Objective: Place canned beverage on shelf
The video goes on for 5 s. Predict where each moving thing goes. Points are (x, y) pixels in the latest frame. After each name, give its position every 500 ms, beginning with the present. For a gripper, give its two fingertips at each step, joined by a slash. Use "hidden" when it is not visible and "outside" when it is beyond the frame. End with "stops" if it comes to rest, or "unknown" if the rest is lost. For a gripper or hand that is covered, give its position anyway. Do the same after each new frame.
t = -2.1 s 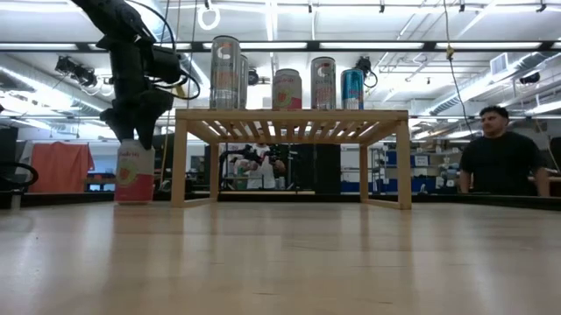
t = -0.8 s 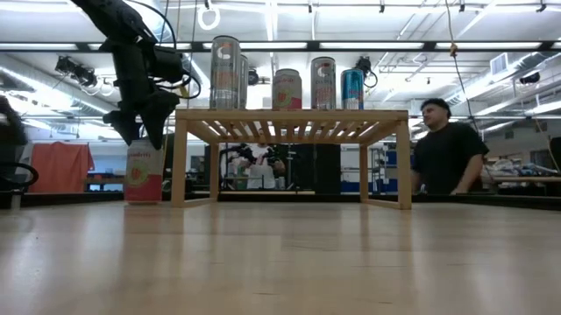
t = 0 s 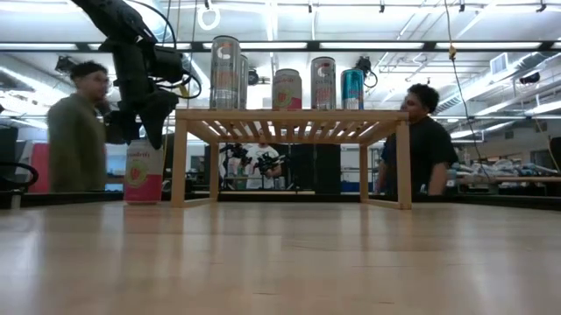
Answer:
pink and white Spindrift can: (144, 171) (141, 171) (138, 171) (127, 163) (121, 154) (111, 141) (102, 131) (113, 115) (153, 93) (193, 69) (226, 50)
robot's left gripper: (140, 153)/(157, 148) (136, 153)/(153, 148) (134, 153)/(149, 148) (129, 141)/(144, 135) (125, 135)/(139, 128) (108, 115)/(123, 107) (94, 106)/(110, 95) (110, 100)/(127, 82) (147, 78)/(163, 54) (191, 53)/(205, 31) (215, 37)/(231, 16)

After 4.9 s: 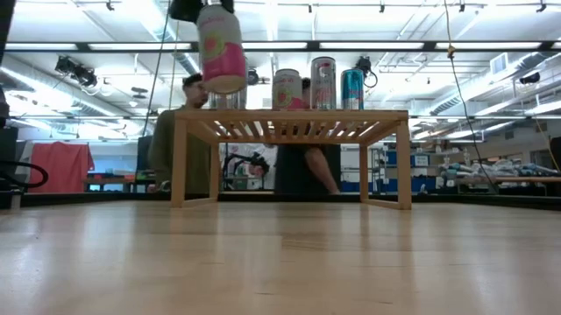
pink and white Spindrift can: (221, 49) (248, 53) (259, 65) (268, 73) (273, 73) stops
robot's left gripper: (212, 36)/(228, 14) (238, 40)/(254, 20) (251, 53)/(266, 37) (260, 58)/(274, 43) (263, 58)/(277, 43) (263, 58)/(278, 43) (261, 59)/(276, 43) (259, 60)/(277, 43) (262, 57)/(279, 39) (262, 45)/(276, 27) outside

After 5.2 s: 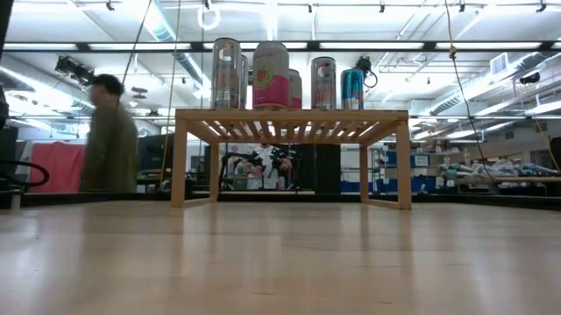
robot's right gripper: outside outside (257, 55)/(257, 55) (269, 78)/(269, 79) (277, 85)/(277, 85) (276, 79)/(276, 79) (260, 59)/(260, 60) (243, 70)/(243, 70) (252, 70)/(252, 70) (265, 76)/(266, 76) (274, 77)/(274, 77)

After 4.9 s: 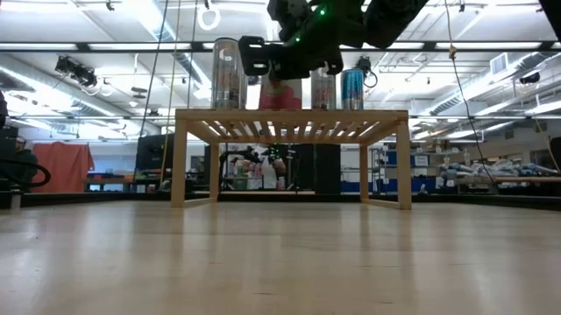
robot's right gripper: (275, 78)/(275, 78) (257, 73)/(258, 73) (259, 81)/(259, 81) (264, 83)/(265, 83) (258, 65)/(259, 65) (312, 11)/(312, 11) outside/(340, 0) outside outside outside (316, 46)/(316, 46)

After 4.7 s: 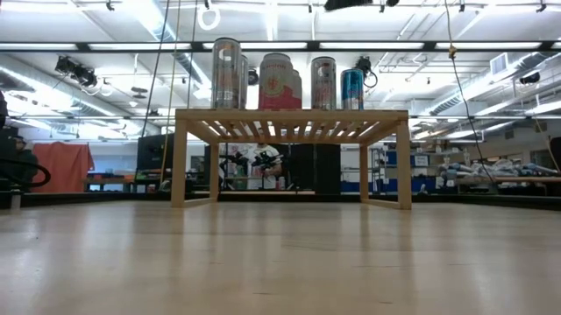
robot's right gripper: (329, 9)/(329, 9) (312, 64)/(312, 64) (329, 68)/(329, 68) (306, 75)/(306, 75) (303, 89)/(303, 89) (306, 85)/(306, 85) (307, 49)/(307, 49) (319, 29)/(320, 29) outside outside outside

